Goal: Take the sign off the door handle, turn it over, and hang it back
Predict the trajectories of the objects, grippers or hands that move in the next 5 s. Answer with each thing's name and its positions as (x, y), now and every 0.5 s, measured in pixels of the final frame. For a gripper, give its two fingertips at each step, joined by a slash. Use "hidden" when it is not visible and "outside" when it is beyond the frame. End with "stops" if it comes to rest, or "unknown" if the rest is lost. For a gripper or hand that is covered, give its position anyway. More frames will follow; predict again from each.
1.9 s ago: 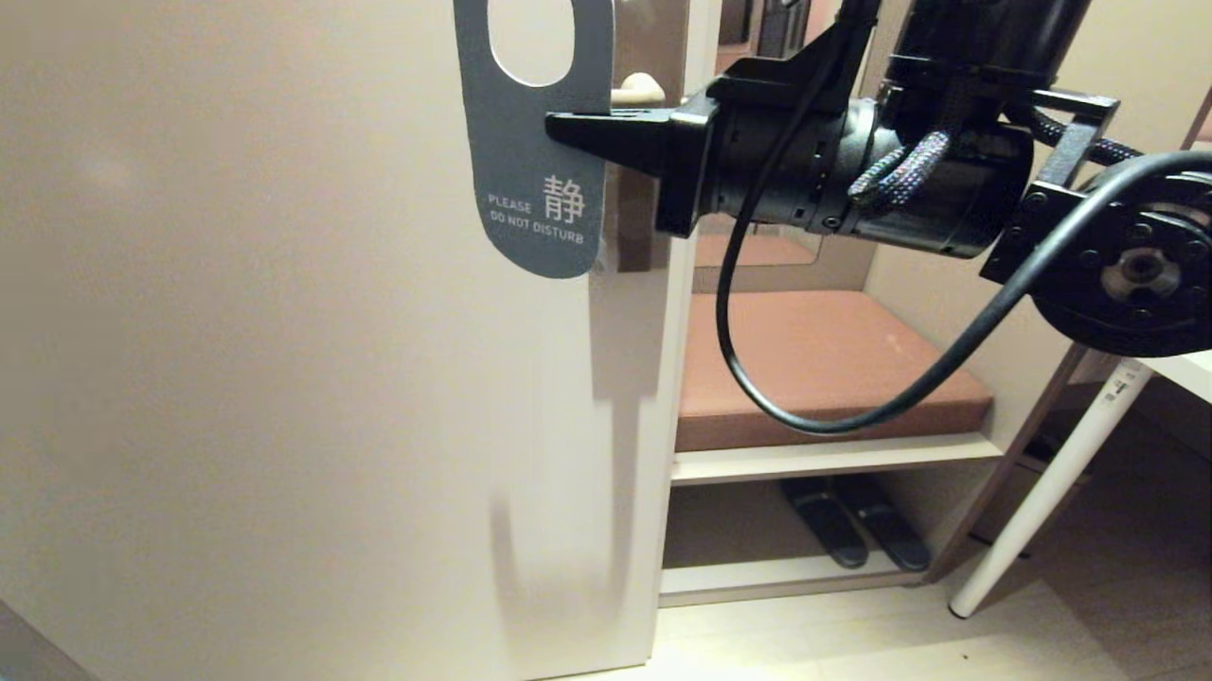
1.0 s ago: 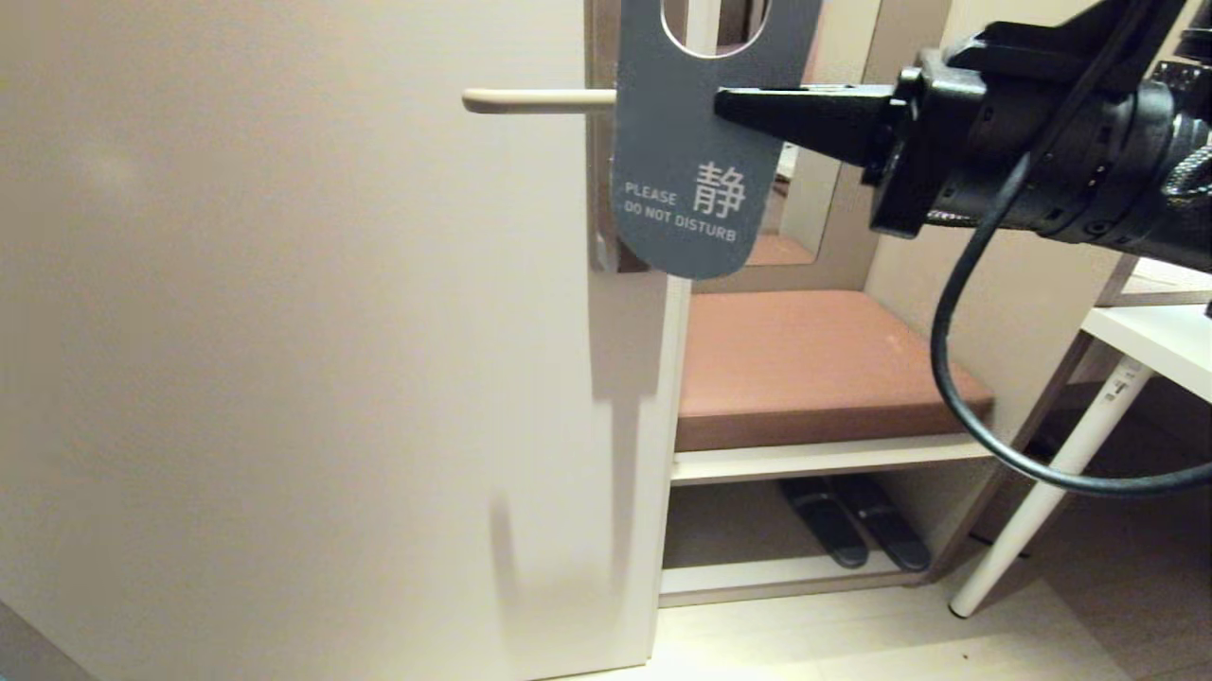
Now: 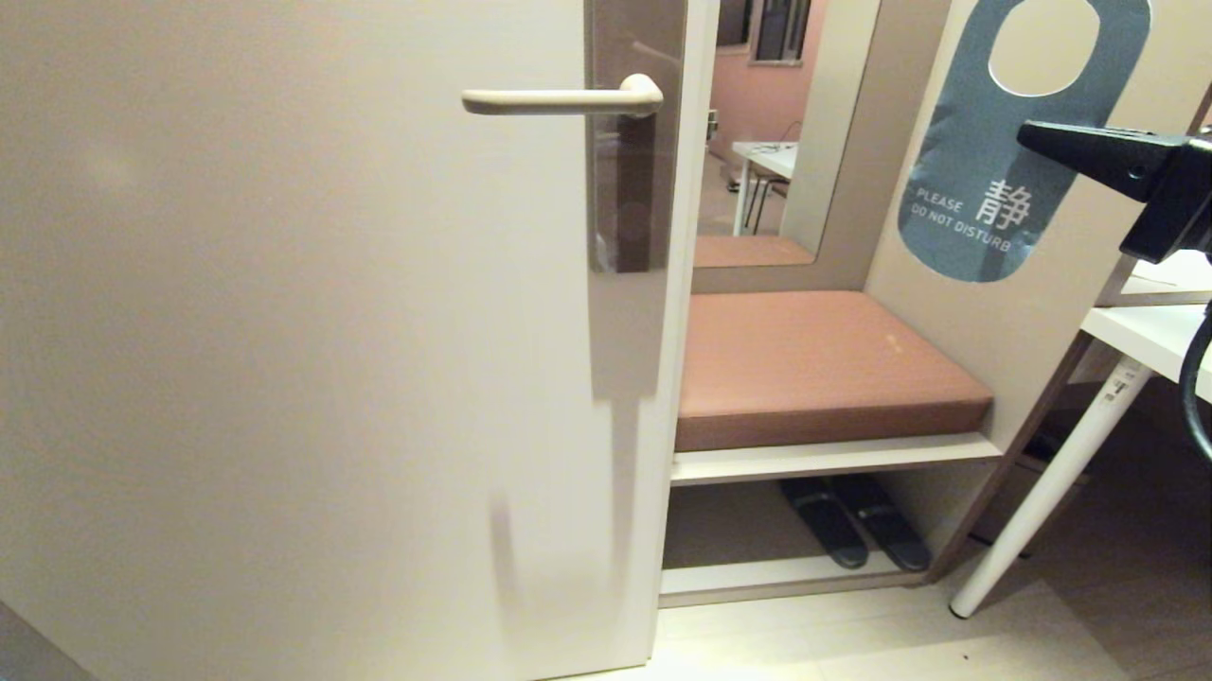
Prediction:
blue-gray do not disturb sign: (1021, 119) (1125, 192) (1154, 323) (1165, 470) (1176, 617) (1180, 638) (1185, 659) stops
robot's right gripper: (1022, 124)/(1024, 123) (1134, 186)/(1136, 185) (1206, 309)/(1208, 309) outside outside outside outside outside stops

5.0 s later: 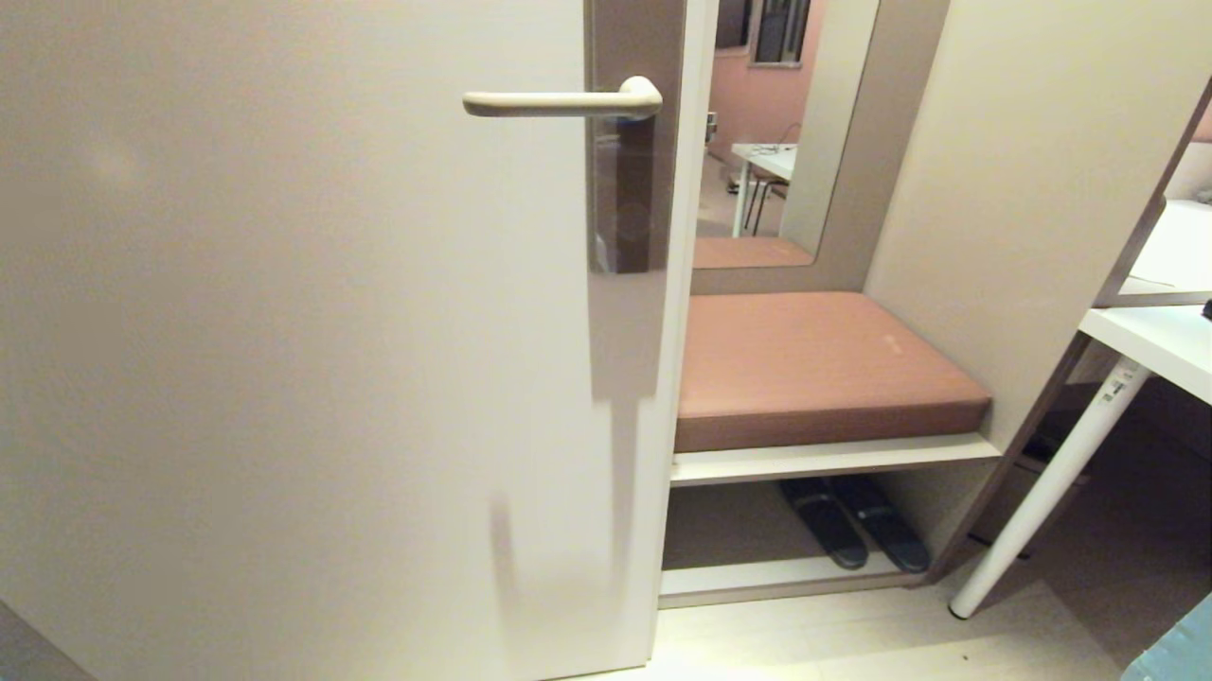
blue-gray do not disturb sign: (1189, 666) (1189, 666) (1189, 666) (1189, 666) (1189, 666) (1190, 667) (1198, 669) (1206, 666) hidden (1201, 424) (1181, 320)
robot's left gripper: outside outside outside outside outside outside outside outside outside (42, 457)/(44, 458) (211, 369)/(211, 371)

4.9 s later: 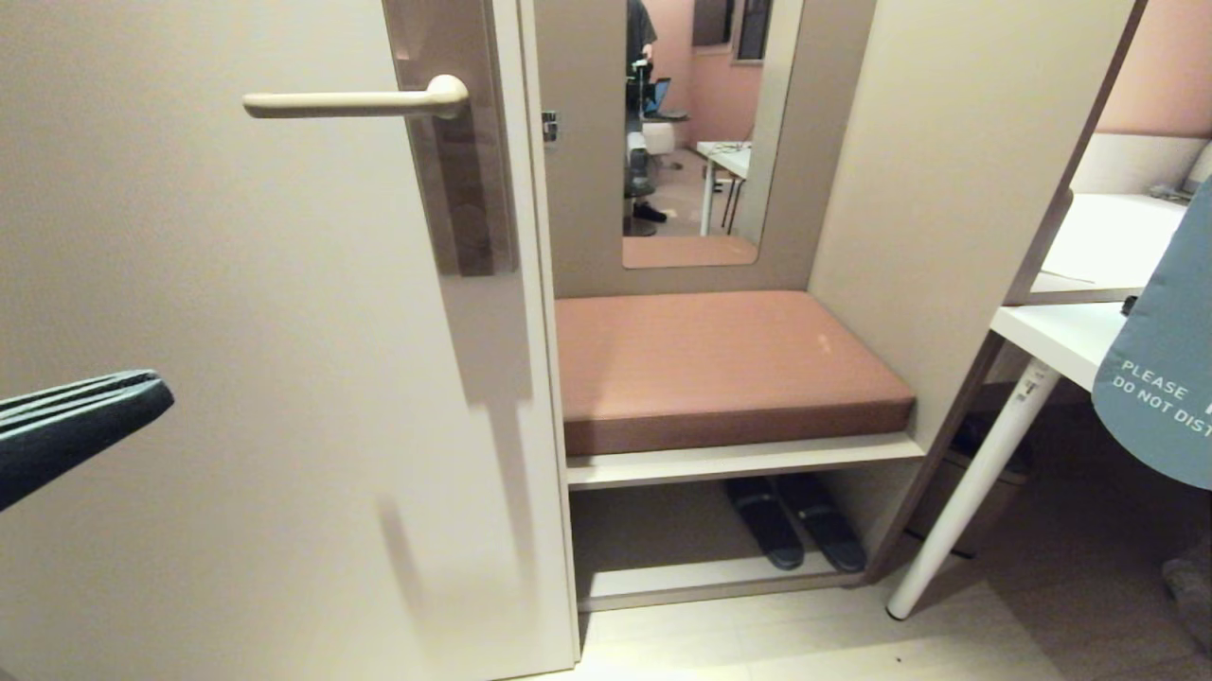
blue-gray do not disturb sign: (1193, 340) (1149, 262) (1053, 204) (957, 162) (913, 156) (890, 170) (870, 187) (882, 188) (879, 193) (879, 195) (881, 172)
robot's left gripper: (173, 389)/(174, 391) (312, 300)/(312, 301) (443, 336)/(444, 337) (547, 323)/(548, 324) (611, 358)/(612, 359) (640, 357)/(642, 358) (648, 359)/(650, 361) (651, 358)/(652, 360) (650, 359)/(660, 373) (653, 333)/(696, 400) (669, 329)/(733, 423)
robot's right gripper: outside (1196, 255)/(1196, 254) (1069, 203)/(1069, 202) (953, 158)/(953, 157) (914, 159)/(914, 158) (889, 188)/(887, 187) (874, 199)/(873, 198) (896, 201)/(893, 201) (894, 206)/(891, 206) (893, 209)/(890, 208) (897, 186)/(894, 185)

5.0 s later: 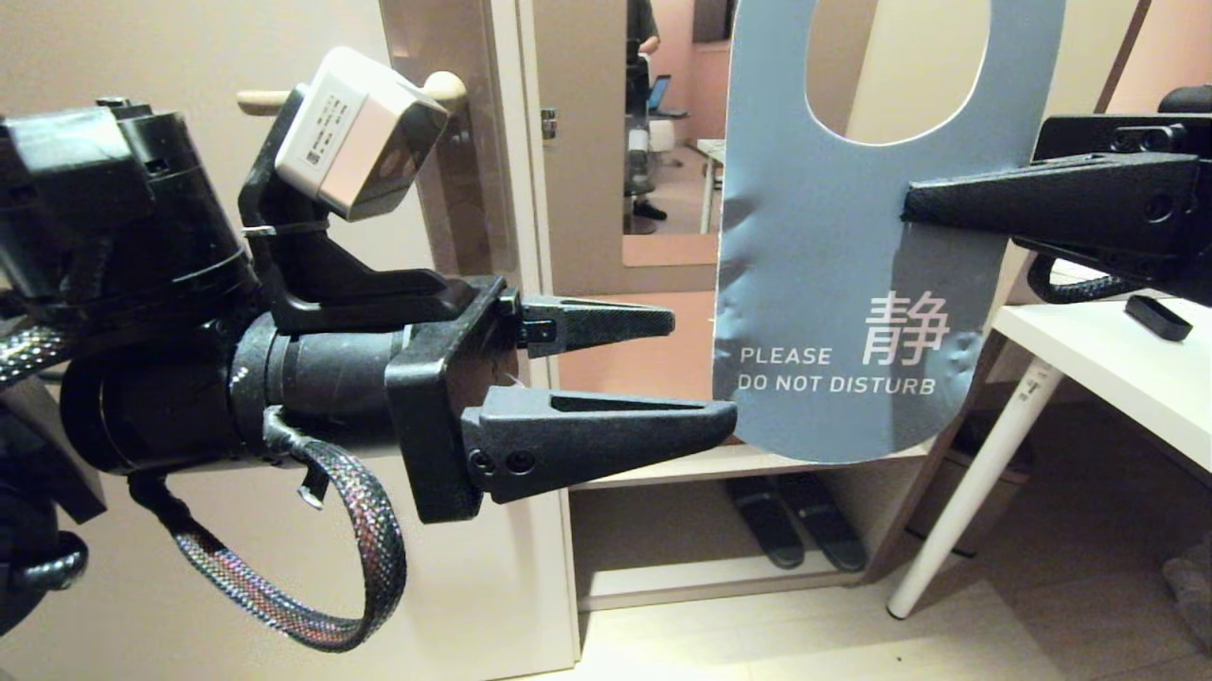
blue-gray do not disturb sign: (881, 172) (851, 164) (821, 157) (793, 151) (792, 165) (793, 171) (789, 177) (782, 183) (776, 185) (770, 180) (757, 185)
robot's left gripper: (669, 329)/(733, 423) (680, 307)/(755, 397) (736, 310)/(836, 409) (756, 324)/(866, 436) (755, 322)/(865, 434) (754, 323)/(864, 436) (754, 323)/(865, 435) (753, 322)/(862, 434) (785, 348)/(802, 365) (792, 354)/(795, 357) (792, 351)/(795, 354)
robot's right gripper: (897, 186)/(894, 185) (861, 160)/(858, 160) (835, 143)/(833, 142) (814, 162)/(811, 162) (813, 176)/(810, 175) (815, 178)/(812, 178) (808, 189)/(805, 188) (799, 195)/(796, 194) (794, 198)/(792, 197) (786, 206)/(784, 206) (783, 202)/(777, 199)

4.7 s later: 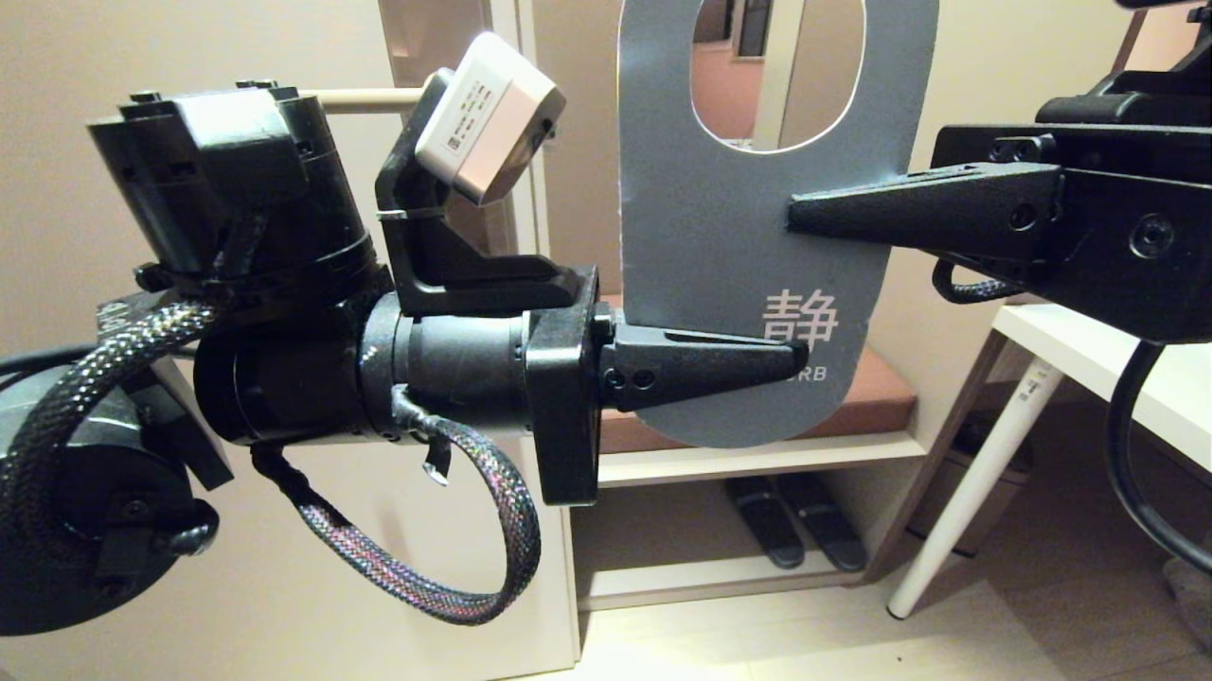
blue-gray do not disturb sign: (767, 178) (748, 191) (729, 204) (551, 205) (349, 204) (187, 190) (153, 209) (119, 227) (97, 240) (95, 245) (92, 250)
robot's left gripper: (792, 352)/(795, 355) (791, 352)/(794, 355) (767, 375)/(770, 378) (628, 365)/(630, 368) (454, 351)/(455, 354) (329, 313)/(329, 315) (276, 313)/(276, 315) (254, 344)/(254, 347) (249, 366)/(250, 369) (248, 362)/(249, 364) (225, 342)/(227, 344)
robot's right gripper: (779, 204)/(777, 203) (807, 209)/(766, 194) (862, 203)/(765, 174) (972, 244)/(852, 194) (1095, 263)/(1025, 224) (1100, 342)/(1100, 341) (1194, 423)/(1195, 422) outside outside outside outside

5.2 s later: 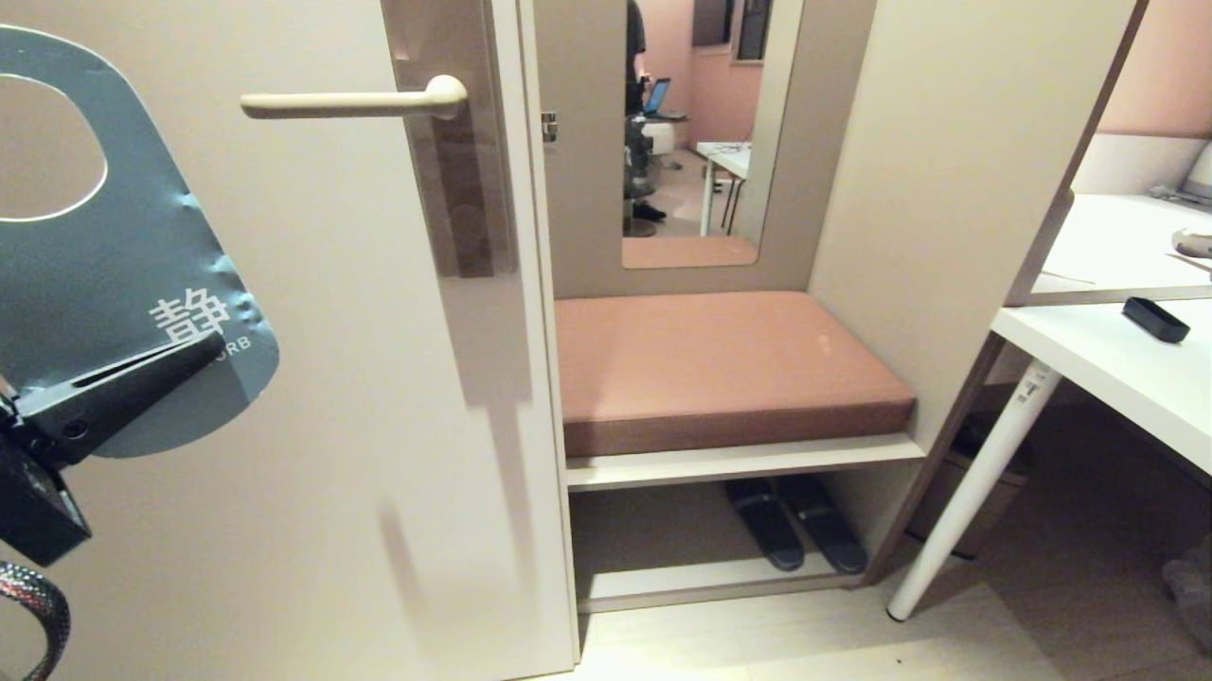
blue-gray do not disturb sign: (91, 252) (96, 229) (106, 199) (128, 171) (161, 168) (193, 164) (219, 161) (240, 158) (260, 156) (276, 163) (292, 170)
robot's left gripper: (213, 340)/(216, 342) (209, 333)/(212, 334) (213, 285)/(216, 286) (214, 265)/(217, 265) (229, 268)/(233, 269) (253, 244)/(256, 245) (272, 230)/(276, 231) (292, 229)/(295, 230) (311, 222)/(314, 223) (321, 221)/(324, 221) (327, 231)/(331, 231)

